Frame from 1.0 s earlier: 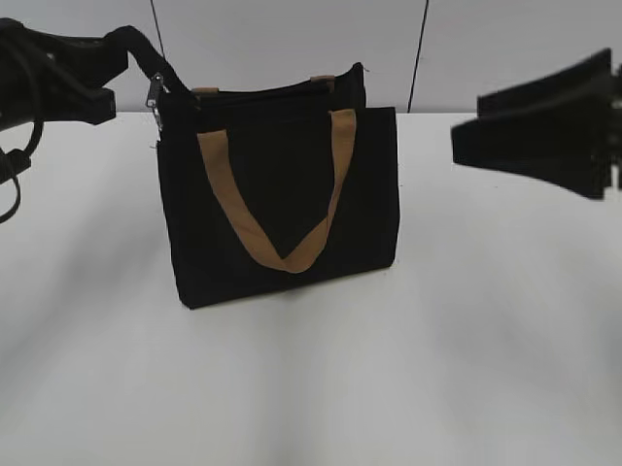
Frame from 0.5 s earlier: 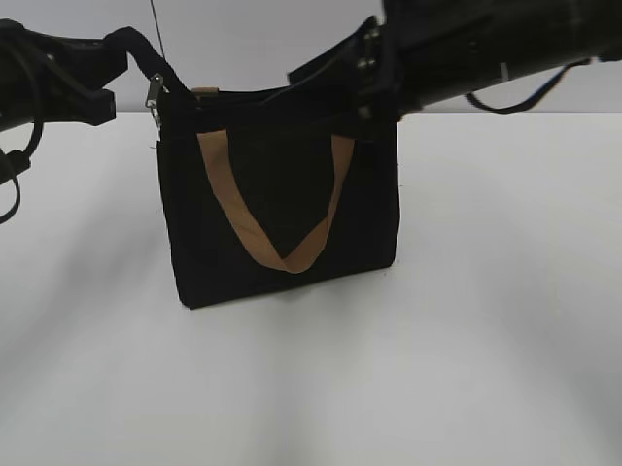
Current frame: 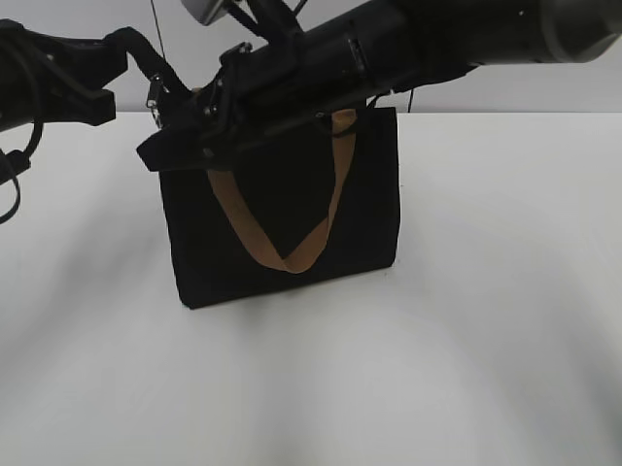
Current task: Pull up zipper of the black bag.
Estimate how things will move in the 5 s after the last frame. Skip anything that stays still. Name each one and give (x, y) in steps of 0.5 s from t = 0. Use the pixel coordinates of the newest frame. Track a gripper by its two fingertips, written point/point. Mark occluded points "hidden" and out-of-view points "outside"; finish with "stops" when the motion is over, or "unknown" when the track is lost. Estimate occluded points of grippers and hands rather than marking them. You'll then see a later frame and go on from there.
robot's left gripper: (120, 52)/(123, 53) (120, 53)/(123, 53) (120, 54)/(123, 55) (101, 94)/(103, 95) (78, 118)/(80, 119) (72, 130)/(74, 130) (70, 129)/(76, 131) (5, 181)/(60, 180) outside outside outside
robot's right gripper: (154, 143)/(176, 119) (145, 119)/(167, 104) (164, 113)/(166, 113) (177, 102)/(177, 102) (222, 88)/(223, 88) (312, 84)/(313, 84) (358, 79)/(359, 79) (373, 80)/(403, 79) (430, 171)/(459, 170) (530, 305)/(559, 284) (228, 109)/(251, 68)

